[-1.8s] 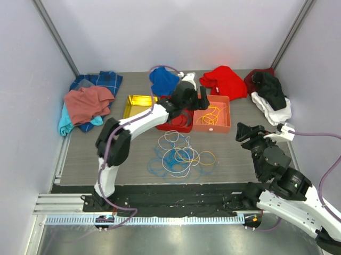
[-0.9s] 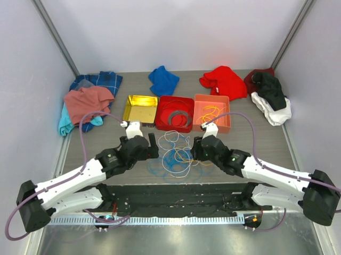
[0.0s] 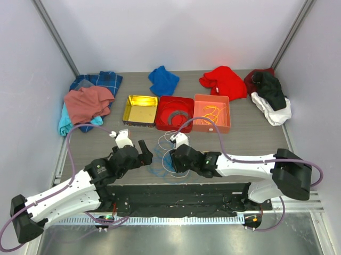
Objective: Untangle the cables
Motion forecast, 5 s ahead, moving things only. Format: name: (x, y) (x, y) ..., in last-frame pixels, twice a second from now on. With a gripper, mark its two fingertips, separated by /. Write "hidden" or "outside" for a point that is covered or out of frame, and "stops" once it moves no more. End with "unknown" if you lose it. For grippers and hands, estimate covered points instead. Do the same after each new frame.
blue cable: (170, 157) (170, 157) (170, 157) (170, 157) (170, 157) (170, 157) (170, 157) (170, 157) (171, 157) (170, 155) (157, 144)
blue cable: (178, 162) (178, 162) (178, 162) (178, 162) (178, 162) (178, 162) (178, 162) (178, 162) (178, 162) (177, 163) (170, 168)
blue cable: (172, 161) (172, 161) (172, 161) (172, 161) (172, 161) (172, 161) (172, 161) (172, 161) (172, 161) (171, 161) (165, 164)
yellow cable: (194, 157) (194, 157) (194, 157) (194, 157) (194, 157) (194, 157) (194, 157) (194, 157) (194, 157) (193, 156) (186, 158)
robot's left gripper: (134, 158)/(152, 154) (134, 159)/(152, 156) (134, 158)/(152, 155) (152, 163)/(161, 163) (166, 163)/(175, 165) (172, 164)/(174, 164) (166, 153)/(167, 153) (163, 166)/(171, 169) (170, 167)/(175, 168) (168, 153)/(168, 154) (146, 127)/(147, 127)
robot's right gripper: (173, 165)/(178, 162) (178, 166)/(182, 164) (167, 149)/(168, 149) (178, 150)/(181, 149) (182, 149)/(184, 147) (184, 149)/(186, 148) (184, 149)/(186, 149) (183, 151)/(185, 150) (185, 152)/(187, 151) (186, 151)/(188, 150) (179, 152)/(184, 149)

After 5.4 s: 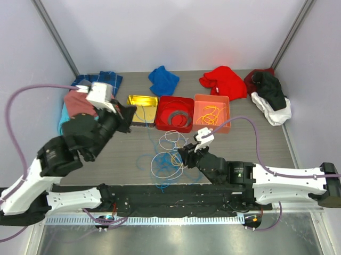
blue cable: (150, 131) (149, 103) (153, 83) (136, 75) (142, 101) (146, 106) (143, 112) stops
robot's left gripper: (136, 107)/(136, 107) (118, 58)/(118, 58) (129, 50)/(130, 50) (128, 56)/(128, 56) (133, 65)/(133, 65) (137, 85)/(137, 85) (133, 101)/(136, 100) (131, 107)/(151, 104) (145, 155)/(157, 155) (159, 164)/(168, 166) (162, 171)/(170, 173)
robot's right gripper: (179, 149)/(184, 147) (178, 152)/(185, 149) (180, 151)/(187, 147) (196, 145)/(203, 142) (204, 142)/(212, 140) (206, 143)/(214, 141) (207, 144)/(215, 142) (201, 147)/(209, 145) (195, 148)/(203, 145) (193, 150)/(201, 147) (191, 151)/(199, 149)

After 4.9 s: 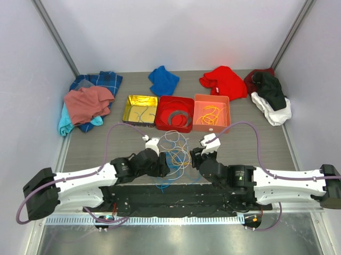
blue cable: (170, 168) (169, 166) (161, 150) (150, 133) (140, 112) (135, 104) (136, 105) (141, 103) (140, 98) (138, 100) (140, 102)
blue cable: (165, 164) (165, 164) (163, 163) (159, 163) (154, 160) (149, 159) (150, 158) (166, 157) (172, 158) stops
white cable: (170, 154) (170, 154) (170, 151) (168, 148) (165, 146) (162, 148) (164, 143) (183, 146) (194, 150) (186, 156) (186, 159)
yellow cable: (187, 158) (187, 158) (184, 157) (176, 159) (163, 155) (152, 156) (164, 150) (181, 144) (190, 149) (175, 158) (176, 161)
robot's left gripper: (161, 168)/(169, 170) (166, 170)/(167, 170) (146, 120)/(146, 121) (133, 87)/(133, 87) (110, 29)/(111, 29) (123, 33)/(123, 33) (120, 40)/(121, 40) (117, 39)/(117, 39) (97, 29)/(97, 29) (102, 22)/(103, 22) (110, 25)/(111, 25)
robot's right gripper: (191, 151)/(199, 148) (191, 151)/(199, 148) (191, 150)/(199, 148) (193, 148)/(201, 146) (176, 159)/(187, 153) (156, 162)/(167, 152) (167, 148)/(168, 148) (201, 137)/(201, 137) (215, 148)/(222, 149) (192, 141)/(204, 138) (159, 140)/(170, 133)

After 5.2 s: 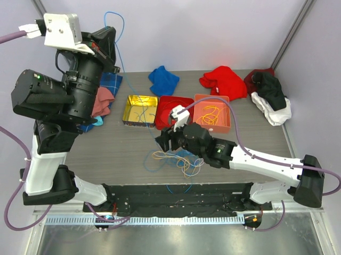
blue cable: (140, 103) (141, 104) (141, 105) (148, 104) (155, 103) (158, 101) (163, 116) (167, 126) (167, 136) (158, 137) (148, 128)
blue cable: (172, 160) (172, 160) (172, 160) (171, 160) (169, 158) (166, 157) stops
white cable: (186, 159) (186, 159) (186, 159) (181, 154) (178, 148) (181, 143) (179, 148) (181, 148) (179, 150) (172, 148) (164, 146)
yellow cable: (176, 161) (176, 162) (176, 162) (172, 153) (172, 140) (181, 132) (170, 139) (175, 139) (170, 143) (159, 131) (152, 118)
robot's left gripper: (113, 27)/(114, 27) (116, 31)/(117, 31) (118, 33)/(119, 33) (115, 39)/(115, 39) (129, 71)/(129, 71) (124, 83)/(124, 83) (155, 109)/(158, 111) (161, 125)/(174, 138) (163, 123)/(175, 132) (159, 117)/(160, 117) (140, 81)/(140, 81)
robot's right gripper: (156, 138)/(167, 131) (162, 135)/(173, 127) (152, 156)/(159, 147) (155, 140)/(155, 140) (158, 84)/(158, 84) (163, 81)/(163, 81) (159, 95)/(159, 95) (158, 103)/(158, 103) (156, 109)/(156, 109) (161, 116)/(173, 108) (180, 131)/(192, 123)

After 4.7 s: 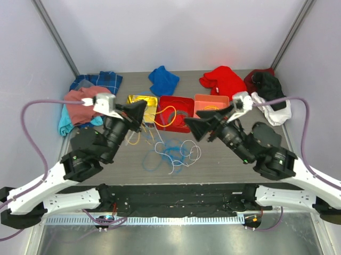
blue cable: (153, 135) (144, 124) (159, 127) (164, 131) (160, 132) (123, 104) (115, 110) (148, 86) (145, 80) (133, 76) (130, 74)
white cable: (168, 147) (162, 145) (172, 147) (172, 147) (173, 147) (177, 156) (176, 163) stops
yellow cable: (152, 124) (152, 114) (165, 118) (171, 122) (171, 124) (174, 152) (176, 168) stops
robot's left gripper: (146, 101)/(147, 101) (149, 86)/(149, 86) (164, 98)/(164, 99) (172, 104)/(172, 104) (158, 101)/(158, 102) (116, 58)/(117, 58) (115, 45)/(116, 45) (130, 32)/(131, 32) (128, 22)/(129, 22) (109, 0)/(109, 0) outside
robot's right gripper: (185, 118)/(197, 112) (165, 138)/(177, 130) (157, 135)/(167, 124) (155, 131)/(158, 129) (172, 134)/(172, 134) (183, 164)/(192, 161) (182, 151)/(194, 147) (188, 148)/(200, 144) (193, 147)/(205, 143) stops

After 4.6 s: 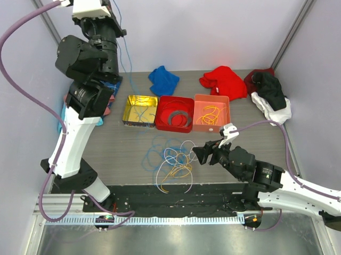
blue cable: (131, 76) (130, 73) (129, 71) (132, 75) (137, 86) (139, 98) (141, 107) (142, 110) (142, 109) (141, 109) (139, 113)
robot's left gripper: outside outside outside (111, 2)/(112, 2) (126, 47)/(126, 47) (126, 76)/(127, 76) (133, 93)/(133, 93) (133, 109)/(133, 108) (124, 110)/(124, 110) (116, 108)/(131, 103) (106, 107)/(124, 98)
robot's right gripper: (194, 148)/(206, 143) (194, 149)/(206, 143) (190, 151)/(202, 145) (186, 151)/(198, 145) (186, 151)/(198, 145) (188, 150)/(200, 145) (188, 151)/(200, 146) (189, 151)/(202, 146) (194, 148)/(207, 143) (197, 140)/(211, 135) (194, 140)/(208, 135)

